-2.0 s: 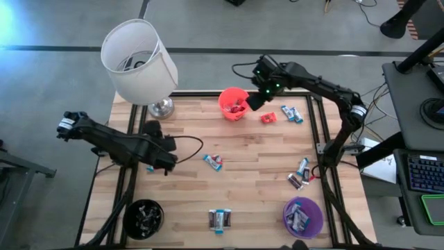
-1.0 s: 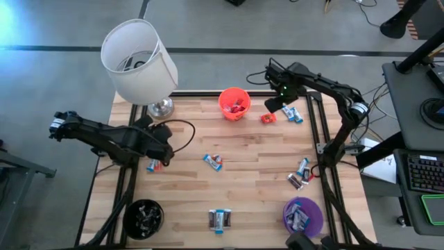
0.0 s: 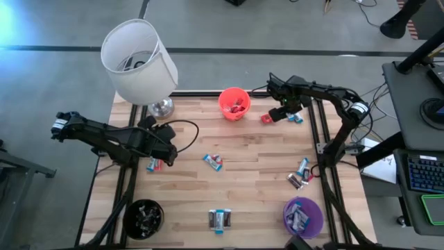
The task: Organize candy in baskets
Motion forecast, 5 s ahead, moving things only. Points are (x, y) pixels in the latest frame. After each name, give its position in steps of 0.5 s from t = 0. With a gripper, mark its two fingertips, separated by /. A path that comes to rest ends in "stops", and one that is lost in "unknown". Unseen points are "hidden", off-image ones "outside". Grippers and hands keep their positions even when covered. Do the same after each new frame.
blue and white candy bar: (287, 112) (287, 112) (287, 112) (287, 113) (287, 113) (288, 112) (288, 111) hidden (273, 134) (282, 158) (297, 196)
robot's right gripper: (285, 117)/(292, 114) (288, 117)/(294, 114) (284, 116)/(290, 113) (285, 116)/(291, 114) (287, 115)/(288, 115) (286, 116)/(287, 115) (288, 113)/(288, 113) (284, 113)/(285, 113) (276, 136)/(276, 136) (286, 163)/(286, 163) (309, 204)/(310, 204)

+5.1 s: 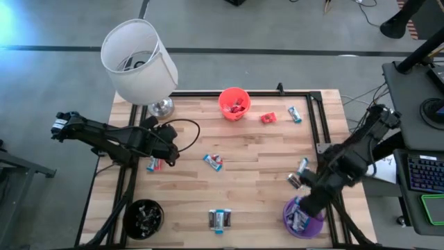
blue and white candy bar: (300, 204) (299, 210) (299, 213) stops
robot's right gripper: (312, 210)/(313, 210) (312, 218)/(312, 218) (308, 221)/(312, 217) (295, 191)/(301, 190) (298, 165)/(307, 165) (298, 160)/(307, 162) (299, 160)/(306, 162) (302, 165)/(309, 167) (302, 166)/(306, 167) (300, 168)/(301, 168) (288, 171)/(290, 171)

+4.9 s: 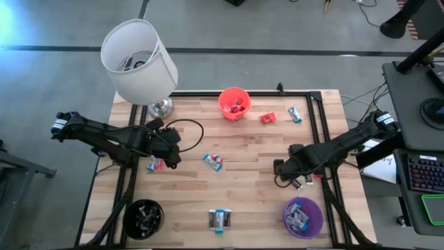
robot's left gripper: (174, 136)/(177, 142) (174, 136)/(177, 142) (174, 137)/(177, 143) (174, 137)/(177, 143) (175, 139)/(178, 145) (193, 143)/(196, 149) (196, 153)/(200, 157) (203, 186)/(208, 188) (211, 205)/(217, 207) (214, 216)/(220, 218) (221, 217)/(228, 219)
robot's right gripper: (292, 170)/(293, 170) (284, 182)/(286, 182) (305, 211)/(306, 211) (307, 214)/(309, 213) (301, 209)/(308, 207) (282, 169)/(288, 165) (284, 156)/(291, 151) (285, 145)/(291, 139) stops

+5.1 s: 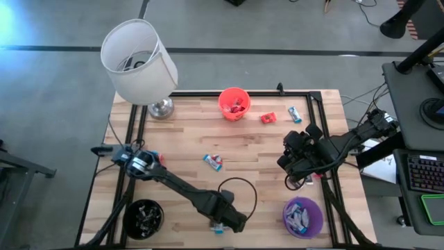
blue and white candy bar: (219, 222) (219, 222) (216, 224) (214, 224) (210, 222) (210, 221) hidden (210, 221) stops
brown chocolate bar: (212, 219) (212, 219) (208, 221) (206, 222) (203, 222) (202, 222) hidden (202, 222) stops
robot's left gripper: (223, 217)/(230, 220) (227, 218)/(233, 221) (222, 217)/(228, 219) (225, 220)/(228, 222) (219, 216)/(219, 217) (210, 208)/(210, 208) (195, 220)/(195, 220) (157, 215)/(157, 215) (146, 216)/(147, 216) (144, 215)/(150, 217) (151, 196)/(157, 197)
robot's right gripper: (285, 144)/(290, 138) (285, 145)/(290, 138) (285, 145)/(290, 138) (285, 145)/(290, 139) (285, 144)/(290, 138) (285, 144)/(290, 138) (284, 145)/(290, 138) (283, 145)/(289, 139) (283, 145)/(289, 139) (283, 145)/(289, 138) (264, 161)/(267, 154)

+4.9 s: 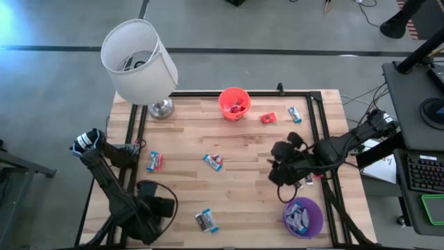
robot's left gripper: (152, 201)/(158, 202) (160, 176)/(166, 178) (159, 151)/(164, 153) (156, 138)/(160, 142) (155, 137)/(159, 141) (157, 135)/(161, 138) stops
robot's right gripper: (268, 159)/(272, 152) (250, 149)/(255, 143) (254, 118)/(261, 116) (254, 118)/(260, 114) (264, 115)/(268, 110) (261, 120)/(265, 115) (261, 118)/(265, 114) (265, 117)/(269, 111) (268, 121)/(272, 116) stops

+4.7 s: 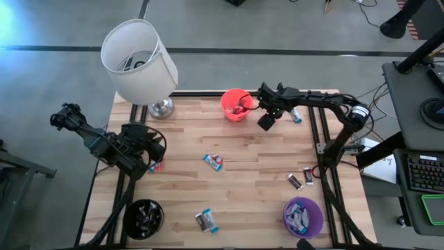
red wrapped candy: hidden (269, 119) hidden hidden hidden hidden hidden (239, 107) stops
robot's left gripper: (158, 134)/(162, 137) (158, 134)/(162, 137) (158, 133)/(163, 136) (158, 133)/(163, 135) (158, 129)/(163, 132) (158, 123)/(163, 126) (159, 124)/(164, 127) (161, 125)/(166, 128) (157, 124)/(164, 129) (153, 138)/(160, 141) (157, 153)/(164, 155)
robot's right gripper: (268, 120)/(272, 115) (267, 121)/(272, 117) (269, 119)/(272, 117) (272, 119)/(272, 119) (275, 116)/(275, 116) (256, 97)/(256, 97) (241, 99)/(241, 99) (240, 100)/(242, 99) (247, 96)/(249, 94) (255, 100)/(257, 99) (256, 113)/(257, 111)

